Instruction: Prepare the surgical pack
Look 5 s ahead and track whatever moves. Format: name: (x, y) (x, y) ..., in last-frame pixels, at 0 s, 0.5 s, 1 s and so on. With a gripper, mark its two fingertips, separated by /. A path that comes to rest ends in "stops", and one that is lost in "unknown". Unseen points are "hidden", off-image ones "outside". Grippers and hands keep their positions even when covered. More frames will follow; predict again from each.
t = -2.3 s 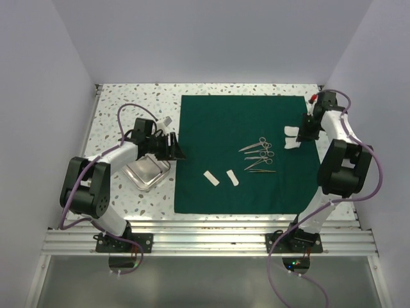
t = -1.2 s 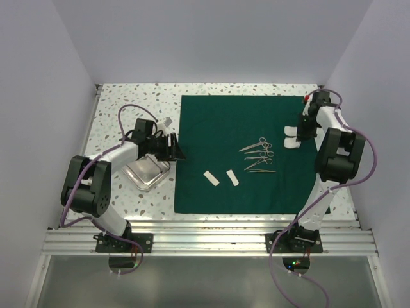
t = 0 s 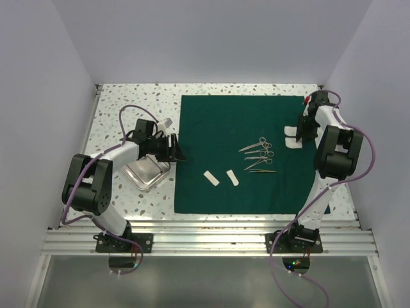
white gauze pad: (293, 143) (293, 143) (292, 141) (293, 134) (292, 130) stops
robot's right gripper: (297, 141)/(303, 142) (296, 142)/(300, 143) (297, 142)/(297, 142) (298, 132)/(298, 132) (295, 129)/(295, 129) (295, 126)/(296, 126) (295, 128)/(295, 128) (297, 127)/(297, 127) (296, 129)/(299, 129) (293, 130)/(301, 132) (294, 132)/(298, 133)

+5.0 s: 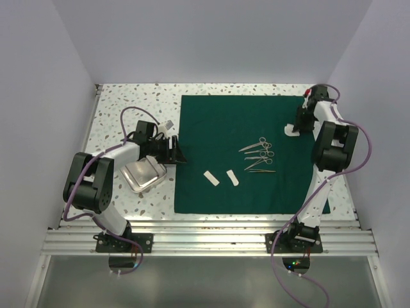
white gauze pad: (292, 130) (291, 130) (280, 127) (262, 148) (245, 170) (227, 192) (212, 184) (198, 175) (183, 165) (143, 154) (138, 152)
white gauze pad: (292, 131) (291, 131) (280, 128) (262, 150) (245, 171) (228, 193) (213, 185) (198, 176) (184, 166) (143, 155) (138, 153)
robot's left gripper: (176, 162)/(186, 161) (176, 160)/(186, 159) (178, 157)/(188, 156) (186, 141)/(195, 143) (215, 168)/(219, 176) (223, 188)/(223, 196) (225, 193)/(225, 193) (217, 199)/(217, 199) (188, 170)/(188, 170) (144, 154)/(144, 154) (138, 143)/(138, 143)
robot's right gripper: (294, 132)/(298, 133) (294, 132)/(295, 133) (282, 128)/(283, 128) (241, 161)/(241, 161) (229, 192)/(229, 191) (230, 192)/(230, 191) (230, 192)/(230, 191) (233, 186)/(237, 183) (231, 184)/(238, 181) (231, 185)/(239, 182) (232, 187)/(241, 184)

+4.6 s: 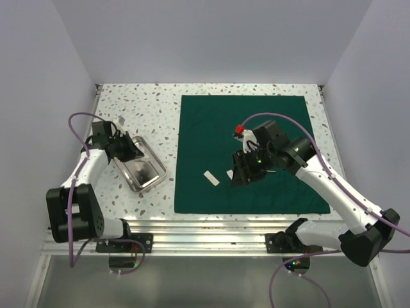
robot's left gripper: (143, 154)/(143, 154) (138, 143)/(138, 143) (142, 150)/(142, 150) (134, 158)/(141, 153) (128, 148)/(141, 142) (153, 162)/(165, 159) (162, 164)/(174, 161) (162, 161)/(174, 159) (162, 161)/(174, 158) (162, 161)/(174, 159) (169, 157)/(182, 155)
robot's right gripper: (232, 185)/(239, 182) (232, 187)/(241, 184) (231, 187)/(240, 184) (230, 187)/(238, 184) (222, 182)/(231, 179) (218, 175)/(227, 173) (231, 179)/(236, 177) (231, 180)/(234, 179) (229, 181)/(232, 180) (233, 179)/(233, 179) (224, 173)/(224, 173)

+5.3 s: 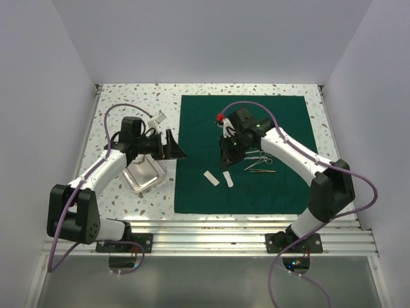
flat white strip packet: (228, 179) (228, 179) (229, 179) (230, 179) (230, 179) (228, 178) (225, 177) (224, 177) (224, 177) (225, 177) (215, 172)
robot's left gripper: (176, 157)/(187, 156) (178, 158)/(189, 157) (178, 160)/(189, 159) (178, 161)/(189, 159) (178, 161)/(189, 159) (182, 158)/(192, 158) (184, 160)/(193, 160) (184, 165)/(194, 164) (184, 164)/(194, 164) stops
robot's right gripper: (221, 167)/(223, 167) (223, 180)/(228, 178) (224, 180)/(229, 177) (228, 181)/(230, 179) (229, 180)/(229, 180) (218, 171)/(218, 171) (218, 175)/(226, 173) (219, 177)/(228, 175) (220, 178)/(227, 177) (223, 178)/(227, 177) (215, 171)/(219, 170)

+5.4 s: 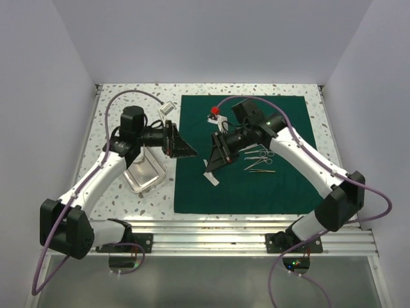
flat white strip packet: (208, 167) (215, 185) (213, 188) (212, 189) (216, 187) (178, 167) (151, 159) (146, 166) (148, 171) stops
robot's left gripper: (192, 147)/(197, 153) (198, 146)/(194, 167) (209, 158)/(200, 182) (212, 172)/(205, 185) (208, 180)/(208, 180) (175, 157)/(175, 157) (145, 154)/(145, 154) (140, 167)/(147, 165) (137, 160)/(151, 155) (141, 155)/(154, 151) (142, 154)/(155, 150)
robot's right gripper: (207, 170)/(209, 170) (214, 185)/(215, 185) (208, 186)/(209, 186) (208, 185)/(208, 186) (205, 182)/(207, 185) (218, 152)/(228, 155) (212, 165)/(224, 165) (208, 170)/(219, 167) (208, 177)/(216, 173) (209, 180)/(215, 177) (209, 181)/(215, 177)

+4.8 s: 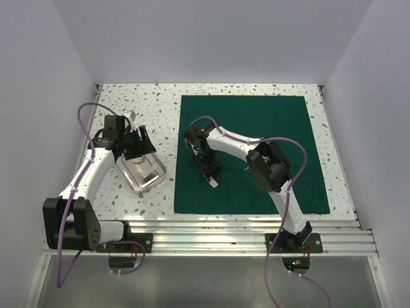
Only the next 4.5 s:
flat white strip packet: (211, 180) (211, 180) (212, 180) (213, 180) (216, 174) (224, 179) (221, 178) (188, 164) (140, 156) (140, 166)
robot's left gripper: (142, 154)/(155, 150) (143, 153)/(156, 149) (144, 153)/(157, 150) (149, 152)/(162, 149) (182, 159)/(191, 157) (208, 167)/(215, 164) (221, 171)/(222, 170) (178, 150)/(178, 150) (139, 157)/(139, 157) (134, 159)/(146, 155)
robot's right gripper: (209, 180)/(215, 177) (208, 181)/(215, 176) (207, 184)/(214, 179) (210, 182)/(214, 179) (212, 175)/(216, 172) (219, 179)/(223, 176) (221, 181)/(224, 177) (225, 179)/(240, 172) (241, 171)/(257, 170) (255, 163)/(267, 167)

